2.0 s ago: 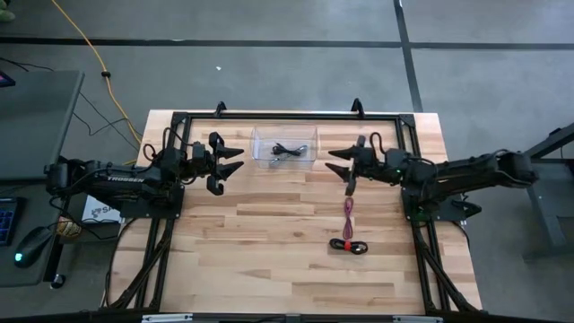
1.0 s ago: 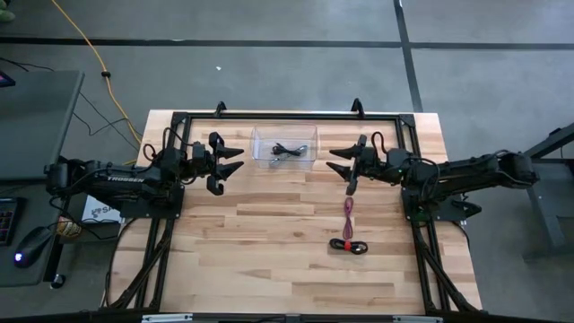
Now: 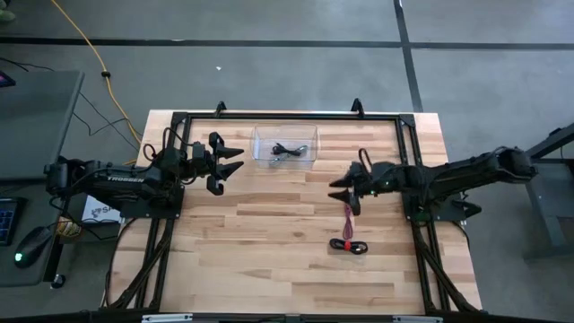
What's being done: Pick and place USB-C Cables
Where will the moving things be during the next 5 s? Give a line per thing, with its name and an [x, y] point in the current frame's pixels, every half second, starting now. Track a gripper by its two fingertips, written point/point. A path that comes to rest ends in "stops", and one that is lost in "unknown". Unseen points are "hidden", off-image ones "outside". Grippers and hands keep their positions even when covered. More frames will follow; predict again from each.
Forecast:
pink coiled cable: [348, 219] [348, 219] [348, 219] hidden hidden hidden [328, 215] [308, 201] [288, 171] [288, 169] [287, 165]
robot's right gripper: [328, 195]/[329, 187] [348, 203]/[354, 198] [343, 212]/[351, 208] [344, 215]/[353, 211] [345, 216]/[354, 212] [350, 214]/[350, 213] [344, 212]/[345, 212] [294, 204]/[294, 204] [285, 170]/[285, 170] [286, 169]/[286, 169] [279, 167]/[279, 167]

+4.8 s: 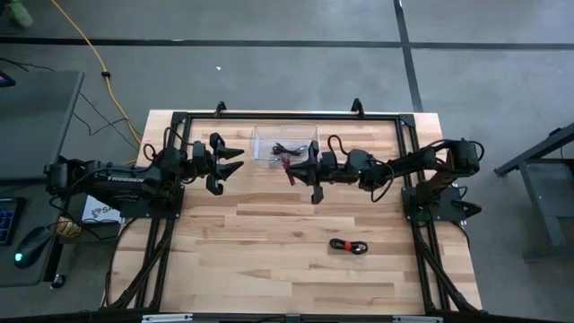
pink coiled cable: [288, 170] [285, 159] [281, 149] [280, 142] [286, 147] stops
robot's right gripper: [285, 170]/[285, 170] [272, 145]/[272, 144] [273, 137]/[273, 137] [280, 145]/[280, 145] [282, 147]/[282, 146] [281, 148]/[283, 145] [281, 148]/[283, 145] [280, 150]/[285, 143] [280, 137]/[285, 129] [281, 151]/[284, 141] [299, 160]/[302, 150]

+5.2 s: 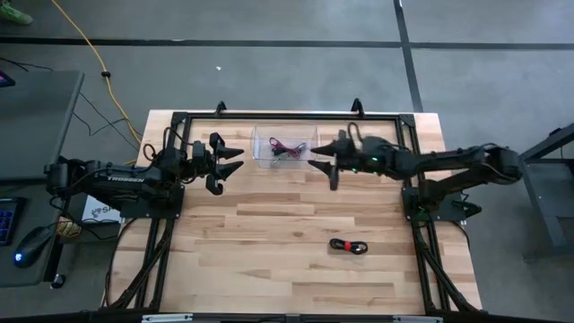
robot's right gripper: [307, 161]/[310, 151] [312, 165]/[313, 154] [312, 165]/[313, 154] [312, 174]/[312, 164] [320, 221]/[317, 209] [343, 227]/[345, 216] [346, 239]/[350, 229] [346, 251]/[350, 241] stops

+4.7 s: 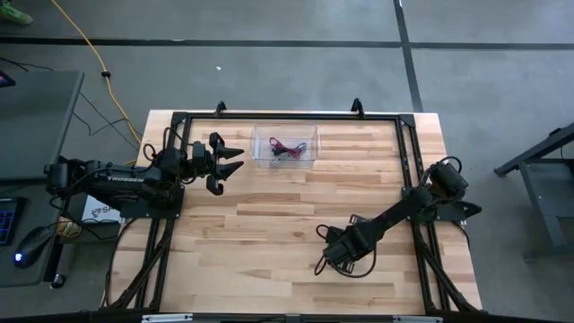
black cable with red strap: hidden hidden hidden hidden hidden hidden [326, 238] [313, 225] [309, 197] [306, 174] [309, 171]
robot's right gripper: [345, 251]/[348, 241] [345, 251]/[348, 241] [346, 248]/[347, 245] [346, 248]/[347, 245] [346, 248]/[347, 245] [346, 248]/[347, 245] [328, 241]/[328, 237] [313, 230]/[313, 226] [303, 196]/[303, 193] [301, 177]/[301, 173] [305, 173]/[305, 170]

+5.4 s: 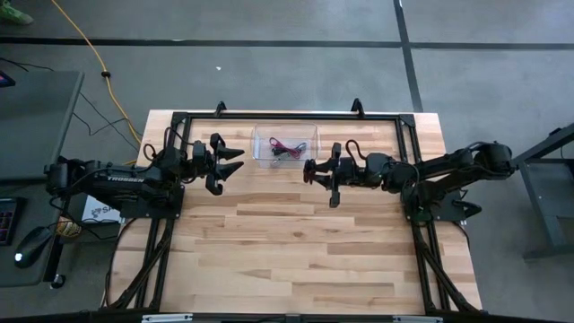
black cable with red strap: [309, 171] [309, 173] [309, 174] [309, 174] [295, 155] [279, 123] [281, 127] [286, 136] [288, 144] stops
robot's right gripper: [305, 174]/[305, 170] [305, 176]/[305, 172] [305, 176]/[305, 172] [305, 176]/[305, 172] [293, 157]/[293, 154] [276, 127]/[278, 124] [279, 133]/[281, 131] [285, 143]/[286, 141] [286, 150]/[288, 148] stops

